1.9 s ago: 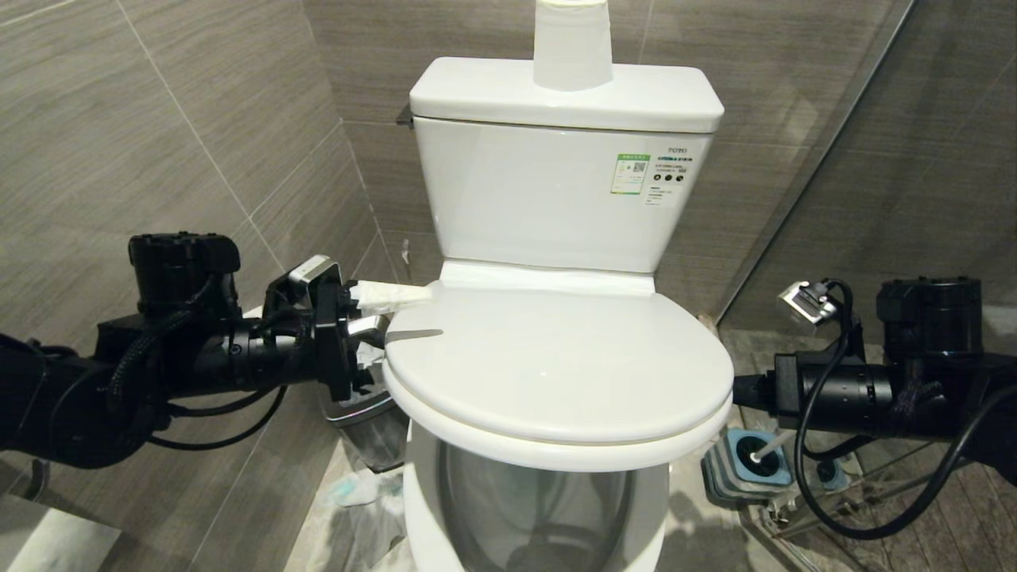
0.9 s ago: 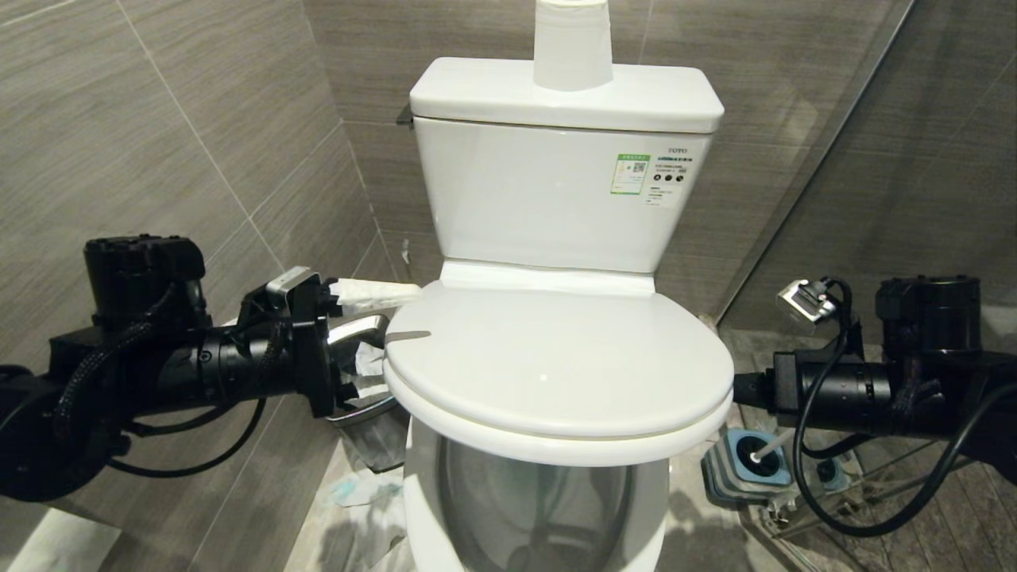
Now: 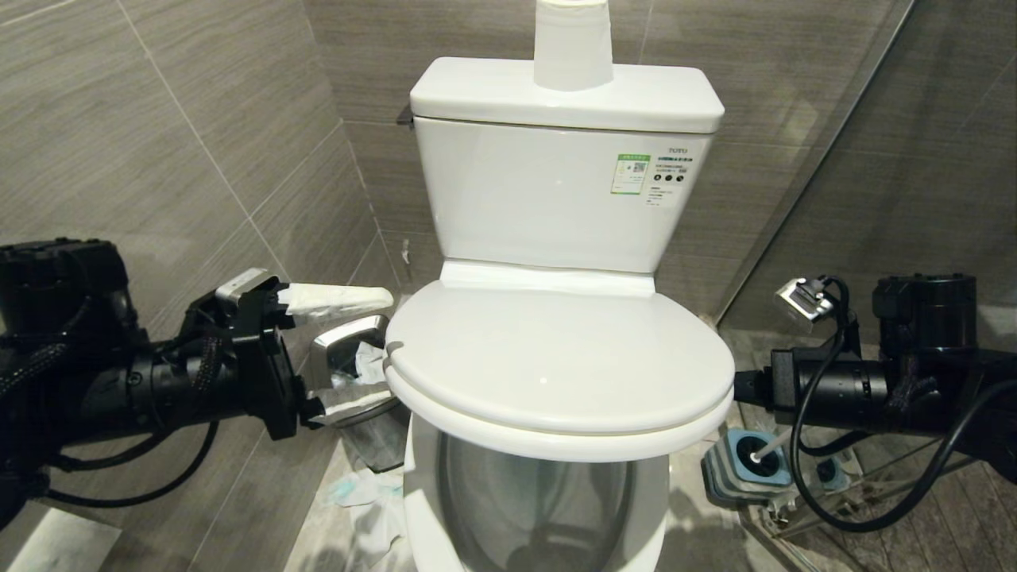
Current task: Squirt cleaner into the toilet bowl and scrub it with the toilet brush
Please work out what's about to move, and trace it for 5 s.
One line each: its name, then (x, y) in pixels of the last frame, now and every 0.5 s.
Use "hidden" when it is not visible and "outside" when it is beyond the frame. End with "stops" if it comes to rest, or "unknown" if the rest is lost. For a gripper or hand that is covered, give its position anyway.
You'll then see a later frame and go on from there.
robot's left gripper: (366, 355) (330, 350) (284, 313) (267, 300) (270, 244) (260, 214) (229, 188) (133, 173) (16, 206) outside outside
robot's right gripper: (699, 382) (699, 381) (700, 378) (700, 376) (702, 376) (702, 375) (702, 376) (701, 374) (703, 373) (704, 373) (704, 361)

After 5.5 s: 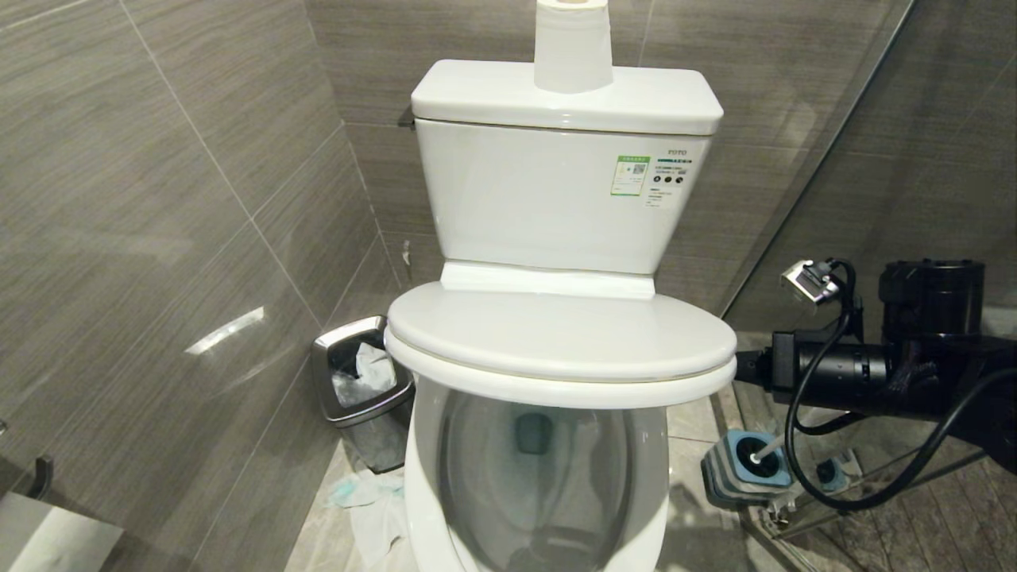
white toilet seat with lid: (561, 345) (561, 348) (561, 351) (561, 351) (561, 351) (561, 350) (561, 341) (562, 300) (566, 235) (567, 201) (568, 178)
robot's right gripper: (700, 361) (699, 363) (699, 365) (699, 367) (700, 367) (703, 366) (704, 360) (727, 327) (731, 284) (719, 248) (724, 214)

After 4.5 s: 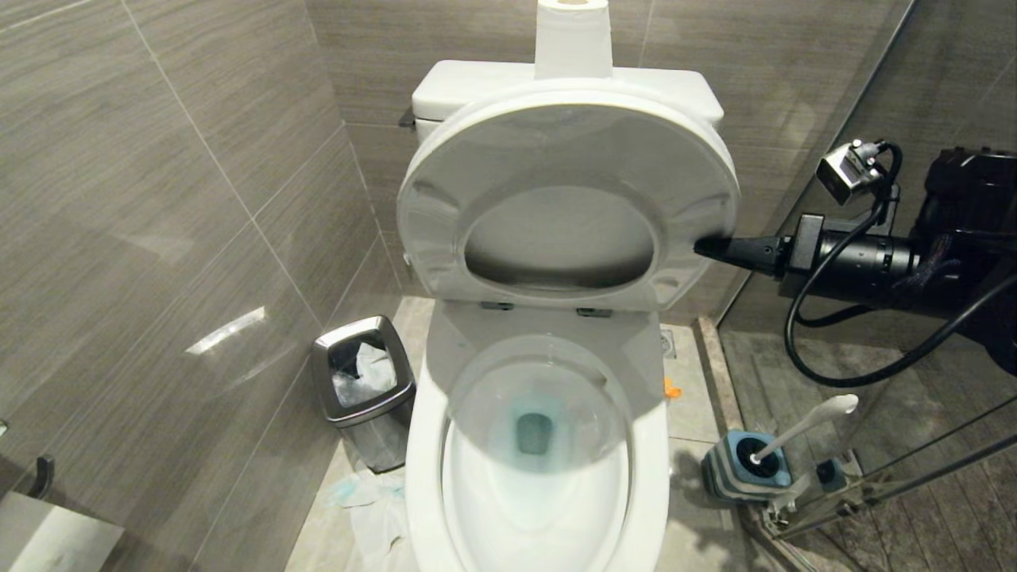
white toilet seat with lid: (567, 199) (568, 177) (568, 157) (567, 144) stops
robot's right gripper: (719, 246) (724, 212) (717, 186) (709, 174) (708, 161) (699, 166) (696, 164) (698, 159) (715, 148) (788, 103) outside

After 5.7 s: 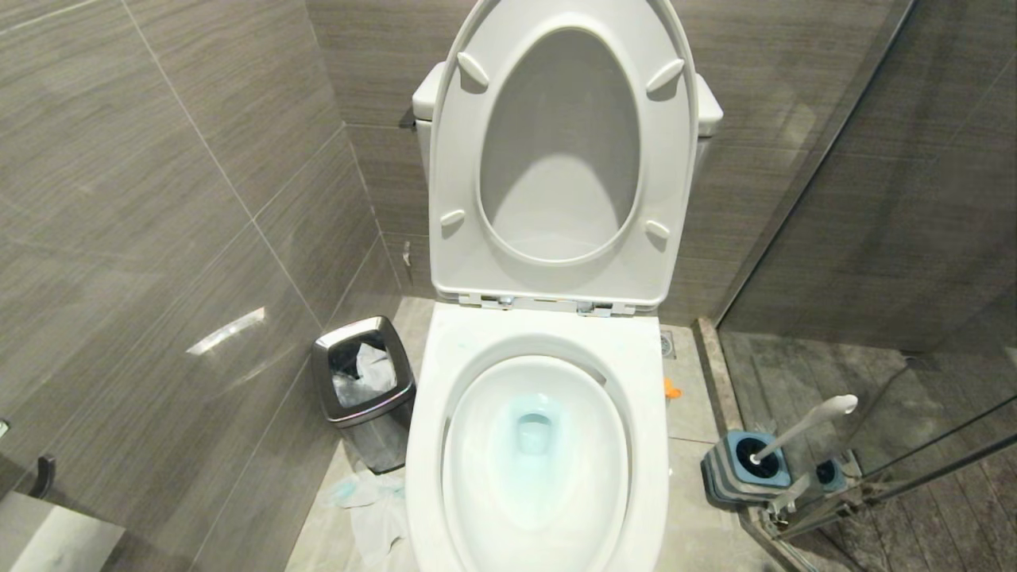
robot's right gripper: outside outside outside outside (911, 486) (843, 479) (812, 471) (785, 459) (750, 425) (708, 418) (722, 454)

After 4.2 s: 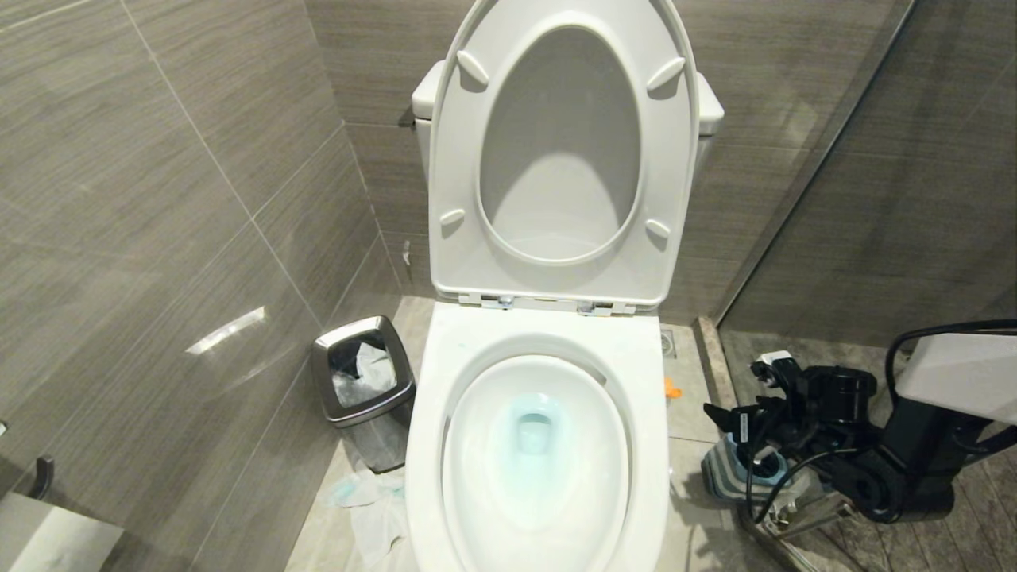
white toilet seat with lid: (563, 140) (563, 140) (563, 140) (563, 140) (563, 140) (563, 140) (566, 131) (569, 121) (577, 104) (589, 82) (599, 70)
robot's right gripper: (731, 411) (708, 432) (733, 462) (746, 475) (741, 473) (741, 481) (743, 482) (741, 479) (740, 477) (737, 471) (729, 464)

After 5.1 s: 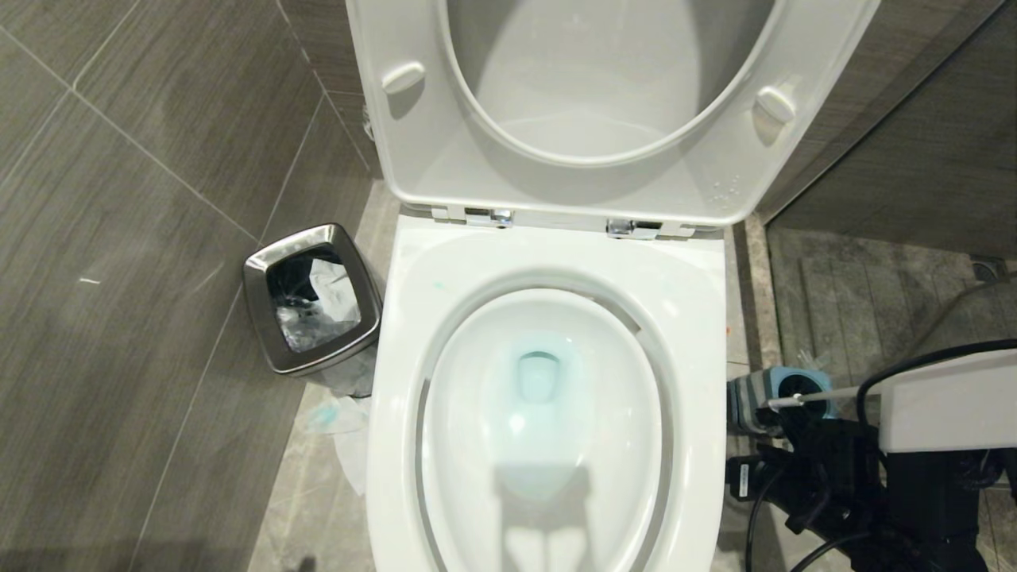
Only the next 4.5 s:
white toilet seat with lid: (601, 68) (612, 59) (617, 54) (620, 51) (625, 48) stops
robot's right gripper: (728, 463) (726, 455) (705, 415) (696, 386) (687, 371) (689, 357) (689, 346) (685, 338) (683, 328) (682, 320)

